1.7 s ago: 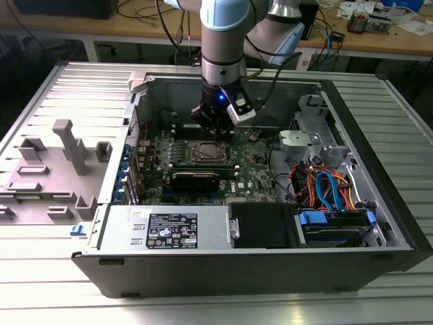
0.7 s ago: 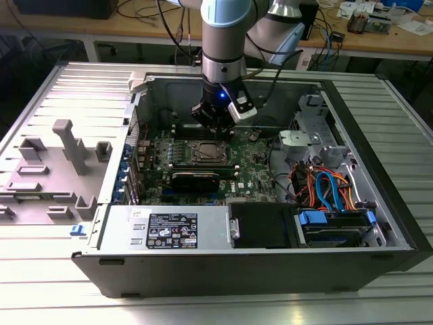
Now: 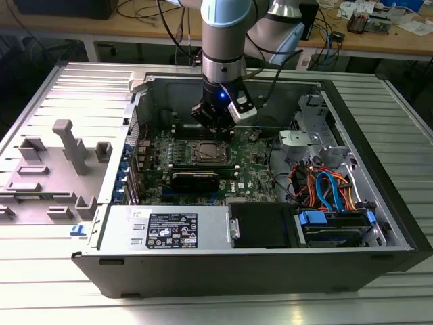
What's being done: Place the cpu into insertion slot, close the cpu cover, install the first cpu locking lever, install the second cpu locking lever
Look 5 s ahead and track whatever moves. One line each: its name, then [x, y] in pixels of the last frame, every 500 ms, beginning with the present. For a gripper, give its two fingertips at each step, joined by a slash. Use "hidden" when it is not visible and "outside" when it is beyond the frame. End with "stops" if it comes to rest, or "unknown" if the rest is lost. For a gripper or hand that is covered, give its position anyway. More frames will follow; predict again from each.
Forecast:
gripper: [218, 138]/[218, 138] [219, 138]/[218, 138] [220, 138]/[219, 138] [220, 140]/[220, 140] [220, 142]/[220, 142] stops

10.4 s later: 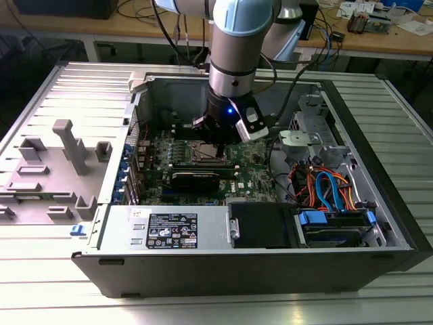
gripper: [220, 154]/[219, 154] [214, 153]/[214, 153] [209, 155]/[209, 155] [205, 158]/[205, 157] [204, 158]/[203, 158] [202, 158]/[202, 158] [201, 157]/[200, 157] [200, 155]/[200, 155] [200, 156]/[200, 156] [198, 157]/[198, 157] [196, 159]/[196, 159]

